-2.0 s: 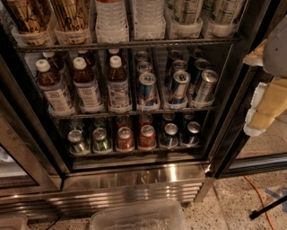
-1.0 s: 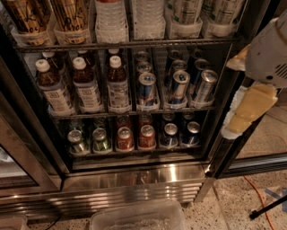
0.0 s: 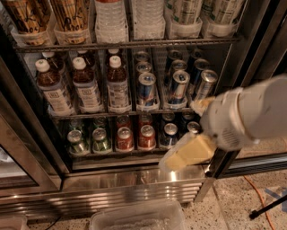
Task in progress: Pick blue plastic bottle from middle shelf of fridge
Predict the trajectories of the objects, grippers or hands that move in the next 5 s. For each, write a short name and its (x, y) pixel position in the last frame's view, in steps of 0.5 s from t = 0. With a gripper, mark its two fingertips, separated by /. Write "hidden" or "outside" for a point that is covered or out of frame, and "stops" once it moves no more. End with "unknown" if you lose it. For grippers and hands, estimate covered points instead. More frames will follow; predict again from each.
robot gripper with yellow fingers: (161, 166)/(191, 104) (142, 179)/(177, 118) (137, 175)/(174, 113) (133, 180)/(169, 124) (119, 177)/(164, 129) (102, 164)/(156, 125) (91, 152)/(149, 118) (88, 148)/(146, 115) (82, 153)/(139, 113) (79, 155)/(134, 111) (74, 150)/(130, 107)

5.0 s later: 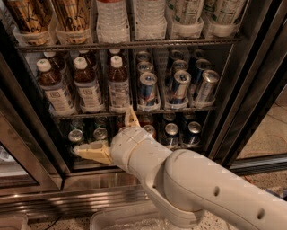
robot gripper with yellow fingers: (74, 150)/(130, 107) (64, 149)/(119, 108) (51, 149)/(106, 107) (49, 149)/(105, 107) (46, 149)/(100, 106) (39, 145)/(93, 103) (39, 143)/(95, 103) (44, 136)/(89, 105) (49, 128)/(83, 107) (47, 131)/(85, 107) (56, 123)/(76, 110)

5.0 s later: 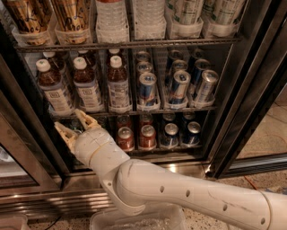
robot gripper with yellow fingers: (56, 123)/(76, 110) (54, 124)/(77, 109) (52, 125)/(77, 109) (49, 128)/(80, 107) (44, 132)/(87, 105) (47, 123)/(81, 101) (48, 116)/(79, 95) (44, 114)/(74, 91) (39, 115)/(74, 88) (46, 108)/(72, 89) (46, 105)/(68, 88)

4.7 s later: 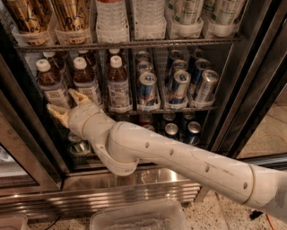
tea bottle with white cap: (58, 73) (58, 73) (58, 73) (56, 71) (52, 70) (52, 70) (52, 70) (51, 71) (54, 72) (58, 73) (58, 73)
robot gripper with yellow fingers: (48, 106)/(70, 90) (45, 104)/(68, 87) (43, 102)/(67, 84) (42, 100)/(67, 83) (40, 99)/(65, 82) (41, 99)/(65, 82) (42, 98)/(66, 82) (42, 98)/(65, 82) (40, 99)/(63, 82) (38, 98)/(61, 80) (37, 96)/(61, 78)

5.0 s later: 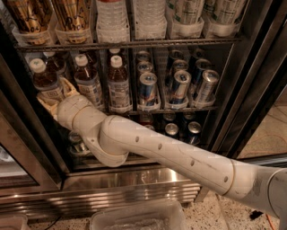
blue-labelled tea bottle with white cap: (49, 88) (43, 89) (38, 90) (44, 95) (57, 101) (83, 102) (82, 105) (82, 107) (82, 108) (82, 110) (83, 111)
tea bottle with white cap: (58, 73) (56, 76) (55, 80) (55, 81) (55, 83) (54, 89) stops
robot gripper with yellow fingers: (37, 96)/(61, 78) (31, 100)/(55, 79) (26, 103)/(49, 80) (31, 107)/(55, 84) (44, 110)/(68, 88) (69, 116)/(93, 93) (68, 118)/(93, 95) (68, 119)/(92, 97) (68, 120)/(93, 98) (69, 122)/(93, 100) (69, 123)/(93, 100)

